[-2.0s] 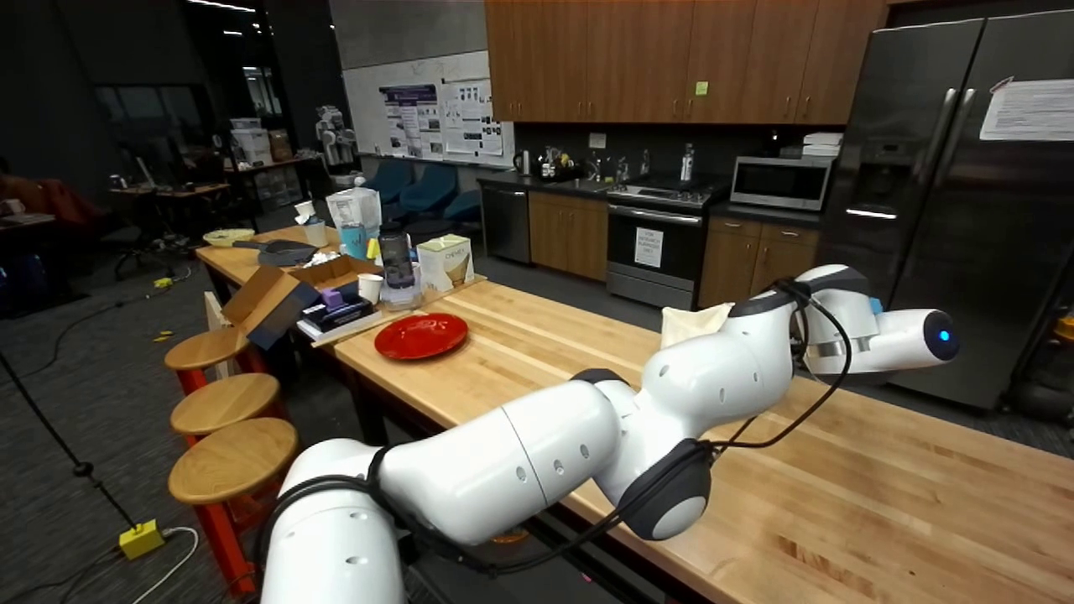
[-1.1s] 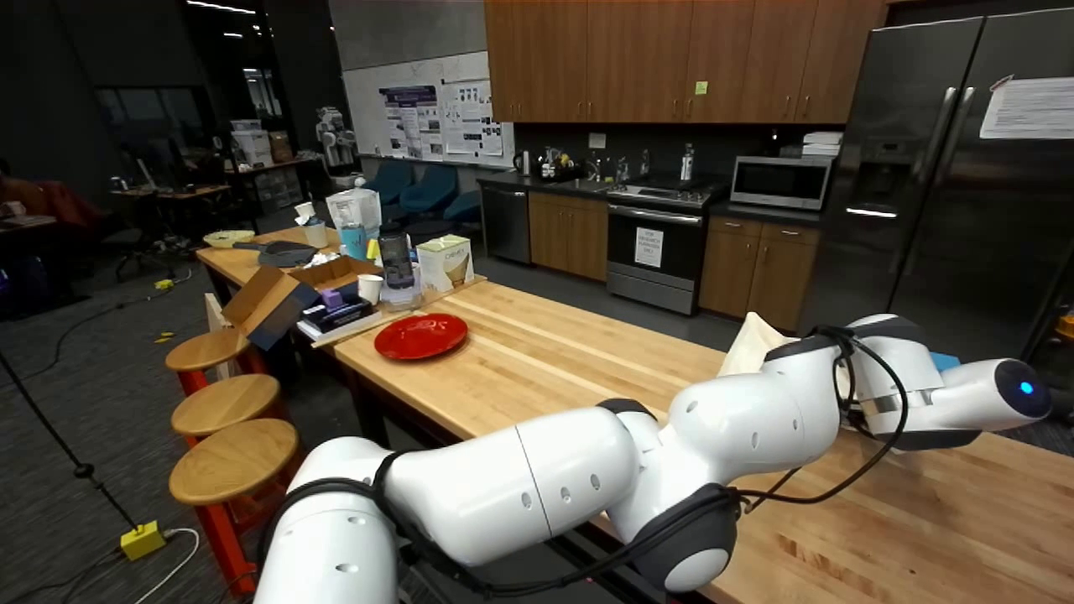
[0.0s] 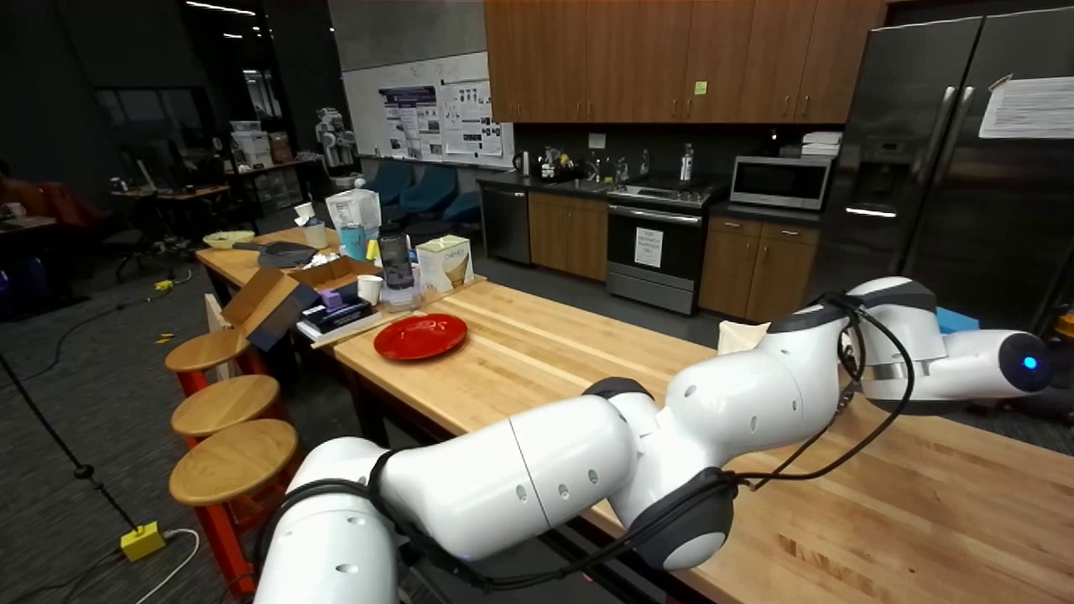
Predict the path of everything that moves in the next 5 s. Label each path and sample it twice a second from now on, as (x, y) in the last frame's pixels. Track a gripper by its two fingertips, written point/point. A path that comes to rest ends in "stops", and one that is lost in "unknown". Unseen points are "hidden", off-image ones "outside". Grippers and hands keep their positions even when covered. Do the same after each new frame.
cream cloth bag: (784, 361) (729, 342) (693, 331) (705, 332) (760, 351) (779, 358) (797, 366) (821, 375) (865, 388) (895, 396) (899, 397)
gripper: (852, 367)/(854, 368) (789, 361)/(790, 362) (752, 356)/(753, 356) (765, 360)/(766, 360) (836, 383)/(837, 383) (886, 393)/(887, 393) (887, 384)/(888, 385) (894, 405)/(895, 406) (946, 456)/(947, 457) (975, 468)/(976, 469) (973, 466)/(975, 467)

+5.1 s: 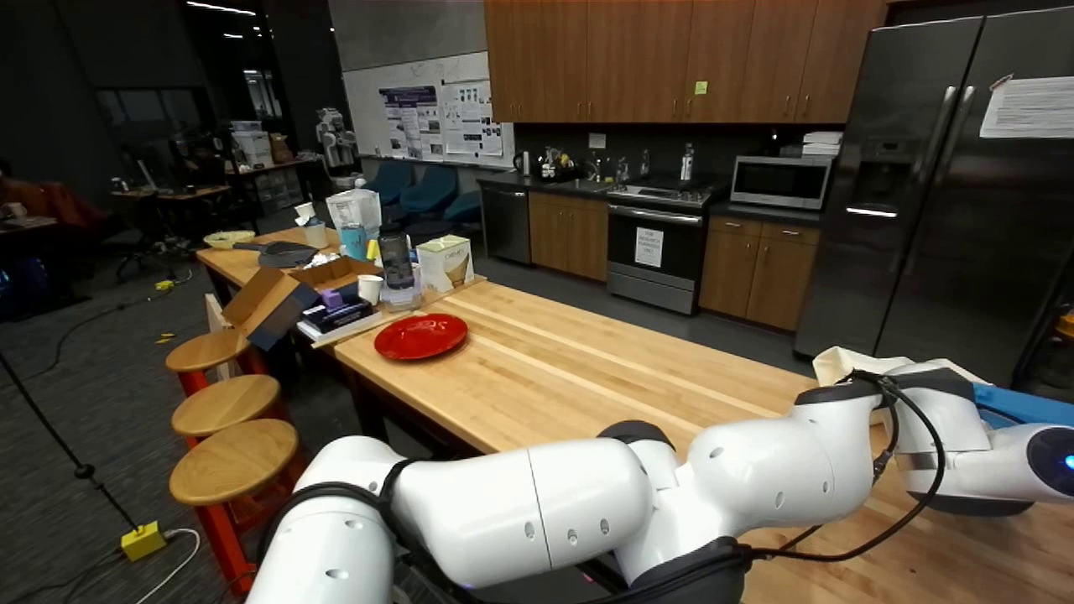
cream cloth bag: (901, 398) (922, 401) (938, 403) (940, 403) (944, 405) (948, 408) (955, 415) (963, 425) (959, 428) (957, 430) (954, 437)
gripper: (975, 465)/(976, 465) (997, 475)/(999, 475) (1014, 478)/(1015, 477) (1010, 479)/(1012, 479) (978, 476)/(980, 475) (980, 471)/(980, 470) (986, 480)/(987, 479) (983, 500)/(983, 499) (963, 505)/(964, 504) (961, 507)/(961, 505) (972, 515)/(972, 514)

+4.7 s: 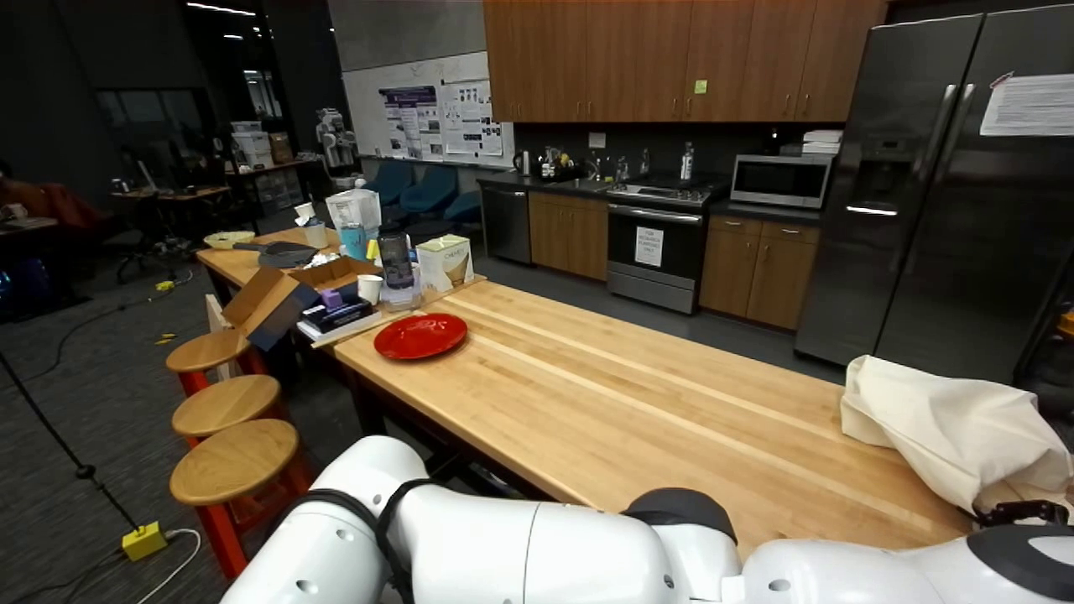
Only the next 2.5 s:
cream cloth bag: (957, 431) (953, 441) (949, 450) (946, 459) (949, 472) (951, 479)
gripper: (962, 508)/(963, 507) (977, 521)/(978, 520) (990, 539)/(991, 537) (993, 554)/(1001, 540) (995, 578)/(1022, 533) (993, 597)/(1039, 540)

